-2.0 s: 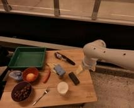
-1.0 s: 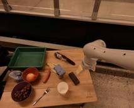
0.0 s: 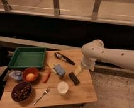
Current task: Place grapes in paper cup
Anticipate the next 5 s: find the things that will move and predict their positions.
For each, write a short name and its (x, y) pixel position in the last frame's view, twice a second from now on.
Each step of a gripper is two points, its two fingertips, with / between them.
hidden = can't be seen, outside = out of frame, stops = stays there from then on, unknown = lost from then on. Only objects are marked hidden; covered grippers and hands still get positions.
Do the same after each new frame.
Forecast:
robot's right gripper: (78, 74)/(92, 70) (74, 75)/(88, 70) (62, 76)/(75, 69) (48, 80)/(62, 71) (45, 83)/(59, 73) (44, 83)/(58, 75) (32, 83)/(46, 72) (17, 89)/(32, 74) (12, 93)/(26, 77) (12, 95)/(25, 78) (12, 97)/(25, 80)

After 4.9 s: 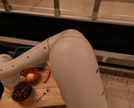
bunch of dark grapes: (23, 93) (23, 93) (23, 93) (23, 93) (23, 93) (23, 93) (23, 93) (23, 93) (24, 93) (24, 92) (25, 90)
robot's right gripper: (11, 96)/(25, 79) (13, 99)/(26, 82) (15, 100)/(27, 85) (15, 102)/(27, 87) (15, 101)/(27, 85) (16, 100)/(28, 85) (19, 98)/(28, 86) (22, 94)/(24, 90) (22, 93)/(23, 92) (22, 91)/(22, 91) (20, 87)/(20, 86)

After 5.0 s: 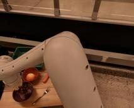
bunch of dark grapes: (25, 90) (28, 85) (41, 81) (50, 80) (53, 80) (56, 81) (60, 81) (63, 82) (65, 84) (65, 87) (65, 89)
robot's right gripper: (20, 87)/(20, 86) (23, 83)/(24, 82) (37, 77)/(38, 76) (49, 75)/(50, 74) (53, 76)/(54, 75) (54, 76)/(55, 75) (58, 76)/(59, 75) (62, 76)/(63, 76) (64, 78)/(65, 77) (64, 81)/(65, 80) (63, 84)/(64, 84)

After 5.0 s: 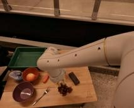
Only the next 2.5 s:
bunch of dark grapes: (65, 89) (65, 88) (64, 88) (64, 88) (63, 87) (63, 86)
robot's right gripper: (63, 84)/(64, 84) (63, 83)/(64, 82) (59, 85)/(66, 82) (54, 89)/(68, 80) (53, 88)/(68, 79) (54, 81)/(70, 72)

